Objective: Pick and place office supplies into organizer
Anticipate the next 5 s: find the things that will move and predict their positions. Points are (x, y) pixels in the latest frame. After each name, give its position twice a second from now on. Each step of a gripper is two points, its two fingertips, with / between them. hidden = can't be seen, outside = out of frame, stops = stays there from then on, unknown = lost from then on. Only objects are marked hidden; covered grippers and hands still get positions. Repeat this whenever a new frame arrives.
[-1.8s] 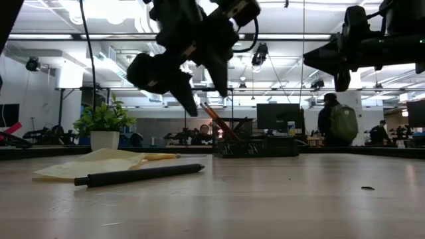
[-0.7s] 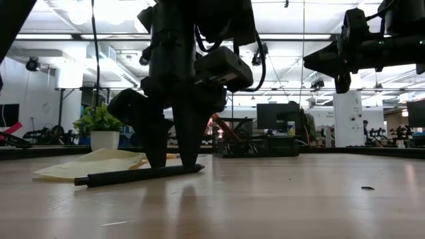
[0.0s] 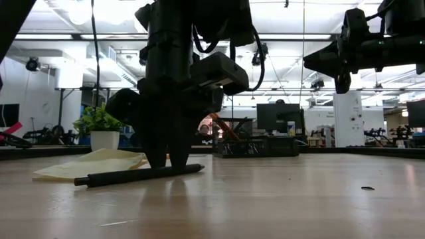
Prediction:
black pen: (139, 175) (136, 175) (138, 175) (145, 165) (160, 139) (195, 125) (224, 105) (245, 87) (259, 77) (265, 75) (272, 69)
robot's left gripper: (162, 166)/(179, 163) (162, 170)/(163, 169) (165, 162)/(166, 162) (174, 150)/(175, 149) (186, 120)/(187, 120) (219, 101)/(220, 101) (239, 87)/(240, 87) (255, 64)/(256, 63) (262, 59)/(262, 59) (270, 54)/(270, 54) (272, 52)/(272, 52)

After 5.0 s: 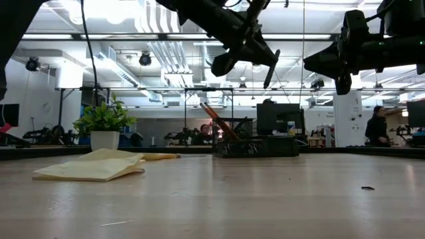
black pen: (272, 69) (268, 72) (260, 76) (249, 82) (242, 87) (240, 93) (237, 103) (235, 109) (233, 113) (234, 121) (235, 128)
robot's left gripper: (272, 52)/(272, 52) (267, 56)/(267, 55) (259, 61)/(259, 60) (247, 68)/(247, 68) (241, 73)/(242, 73) (241, 77)/(241, 77) (238, 88)/(239, 88) (237, 93)/(237, 93) (234, 101)/(234, 101) (232, 103)/(233, 103) (230, 103)/(235, 102)

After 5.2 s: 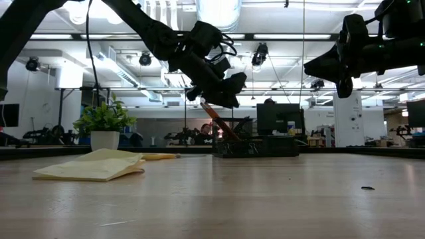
robot's left gripper: (232, 100)/(237, 99) (243, 83)/(248, 81) (247, 67)/(252, 63) (219, 72)/(223, 69) (183, 97)/(186, 94) (141, 132)/(145, 130) (134, 131)/(133, 132) (142, 132)/(138, 134) (138, 141)/(132, 143) (130, 150)/(124, 152) (142, 149)/(135, 152)
robot's right gripper: (302, 68)/(302, 71) (302, 68)/(302, 71) (302, 68)/(302, 71) (303, 72)/(303, 75) (303, 75)/(303, 77) (303, 75)/(303, 78) (304, 78)/(304, 81) stops

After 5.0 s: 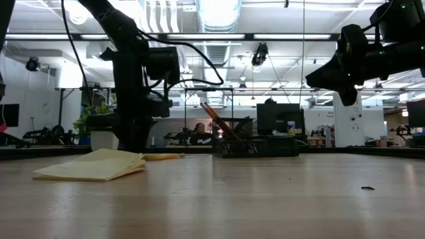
yellow-handled scissors: (169, 156) (169, 156) (168, 155) (173, 156) (171, 149) (160, 141) (163, 156) stops
robot's left gripper: (142, 149)/(135, 152) (139, 156)/(133, 158) (132, 170)/(131, 170) (145, 153)/(144, 153) (143, 140)/(143, 140) (132, 116)/(132, 116) (134, 110)/(134, 110) (139, 134)/(140, 134) (136, 138)/(145, 137) (136, 149)/(146, 149) (138, 160)/(144, 161)

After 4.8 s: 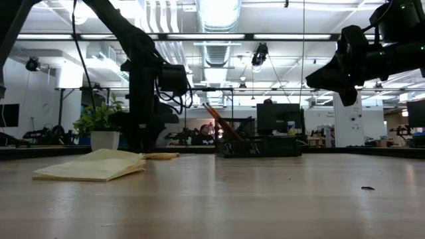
yellow-handled scissors: (163, 156) (169, 156) (153, 150) (154, 127) (179, 91) (201, 74) (203, 81) (205, 86) (209, 82) (213, 89) (218, 100)
robot's left gripper: (137, 157)/(146, 157) (142, 159)/(143, 159) (131, 146)/(131, 146) (133, 127)/(133, 127) (156, 93)/(157, 93) (177, 74)/(177, 74) (187, 68)/(187, 68) (190, 66)/(190, 66) (199, 59)/(199, 59) (205, 62)/(205, 63) (208, 71)/(208, 71)

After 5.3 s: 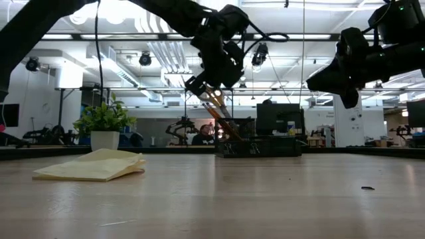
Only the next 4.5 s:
yellow-handled scissors: (221, 106) (222, 108) (228, 117) (230, 117) (230, 116) (231, 115) (230, 116) (228, 118) stops
robot's left gripper: (215, 79)/(215, 80) (220, 82)/(219, 82) (226, 90)/(225, 91) (228, 89)/(227, 90) (228, 88)/(226, 89) (226, 85)/(226, 85) (223, 84)/(223, 84) (219, 86)/(219, 86) (221, 93)/(221, 93) (226, 89)/(226, 90)

